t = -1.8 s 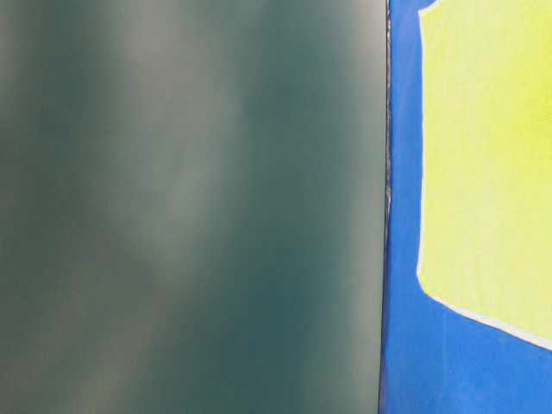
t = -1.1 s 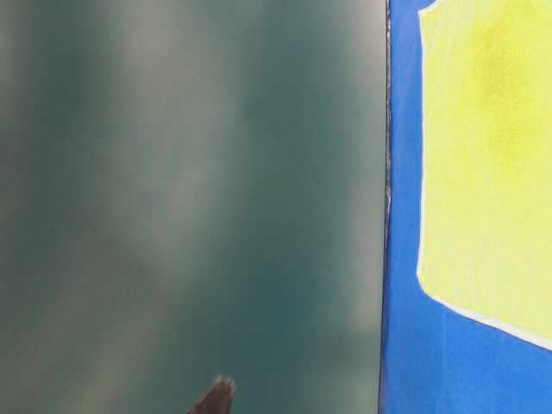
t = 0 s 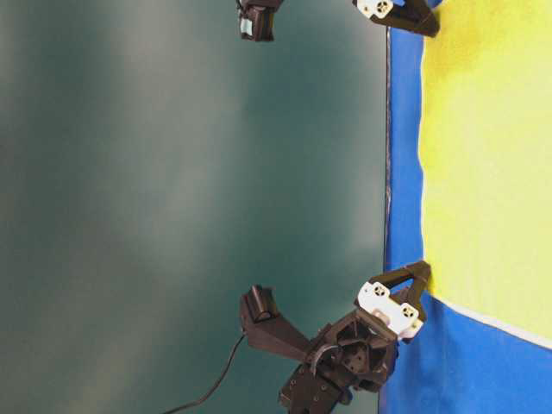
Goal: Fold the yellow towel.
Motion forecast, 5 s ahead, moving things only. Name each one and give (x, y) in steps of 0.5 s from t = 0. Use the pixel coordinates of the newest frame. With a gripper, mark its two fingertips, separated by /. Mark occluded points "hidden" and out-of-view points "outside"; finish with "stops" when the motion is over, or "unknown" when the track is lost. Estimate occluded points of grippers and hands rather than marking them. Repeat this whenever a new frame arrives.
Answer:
yellow towel: (490, 160) (480, 159) (472, 158) (491, 160) (509, 175) (515, 177) (515, 172) (515, 170) (515, 169) (515, 165) (489, 172)
robot's left gripper: (400, 285)/(419, 256) (408, 274)/(412, 270) (373, 268)/(376, 265) (402, 272)/(407, 272) (494, 297)/(504, 300) (506, 298)/(524, 305) (454, 282)/(511, 305) (401, 277)/(442, 283) (452, 284)/(498, 288) (483, 285)/(502, 286) (439, 284)/(446, 284)
robot's right gripper: (432, 45)/(413, 26) (415, 39)/(408, 32) (379, 35)/(373, 27) outside outside outside outside outside outside outside outside

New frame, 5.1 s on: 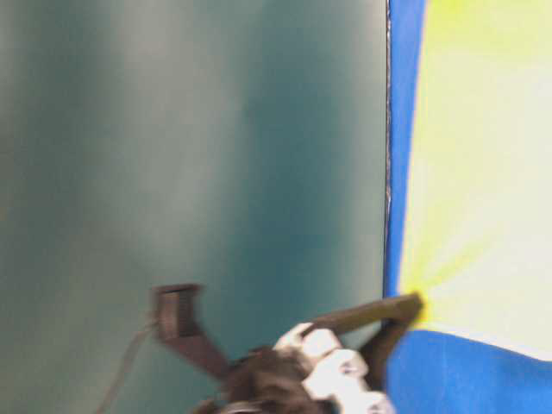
yellow towel: (483, 174) (416, 160) (395, 134) (398, 71) (402, 31) (434, 16) (483, 60) (483, 117) (484, 131) (488, 155) (490, 160)
robot's left gripper: (410, 282)/(416, 282) (308, 283)/(311, 283) (279, 240)/(282, 241) (279, 61)/(284, 58) outside outside (461, 16)/(473, 10) (502, 110)/(515, 108) (500, 124)/outside (390, 263)/(443, 307) (275, 379)/outside
robot's right gripper: outside outside outside (279, 85)/(275, 76) (275, 98)/(271, 89) (287, 44)/(282, 36) (334, 158)/(327, 150) (335, 192)/(328, 183) (350, 189)/(331, 163) (306, 164)/(292, 137) (257, 54)/(258, 43)

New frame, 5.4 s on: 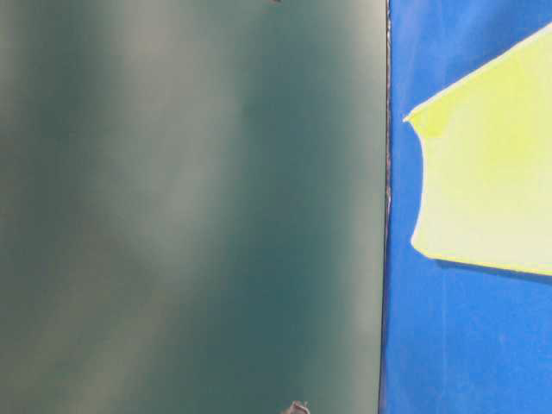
yellow towel: (490, 160) (490, 160) (490, 160) (490, 161) (492, 162) (482, 159) (472, 157) (465, 157) (504, 150) (511, 148) (512, 150)
robot's left gripper: (279, 404)/outside (274, 400)/outside (293, 278)/(306, 266) (386, 241)/(406, 217) (419, 230)/(424, 225) (386, 217)/(392, 212) (366, 221)/(371, 217) (380, 241)/(387, 241) (508, 257)/(521, 259) (535, 260)/(550, 264) (504, 252)/outside
robot's right gripper: outside outside/(269, 3) (326, 100)/(318, 79) (424, 140)/(404, 115) (437, 133)/(429, 123) (410, 122)/(404, 111) (384, 116)/(378, 105) (388, 85)/(379, 76) (492, 49)/(477, 43) (514, 57)/(498, 51) (524, 61)/(483, 51)

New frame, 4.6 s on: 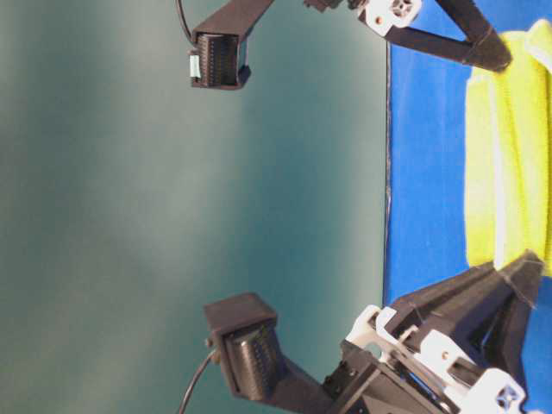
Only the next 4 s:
robot's left gripper: (531, 257)/outside (480, 254)/(532, 272) (238, 340)/(253, 377) outside outside outside outside stops
robot's right gripper: (519, 58)/(502, 52) (499, 67)/(462, 58) (241, 40)/(243, 39) outside outside outside outside outside outside

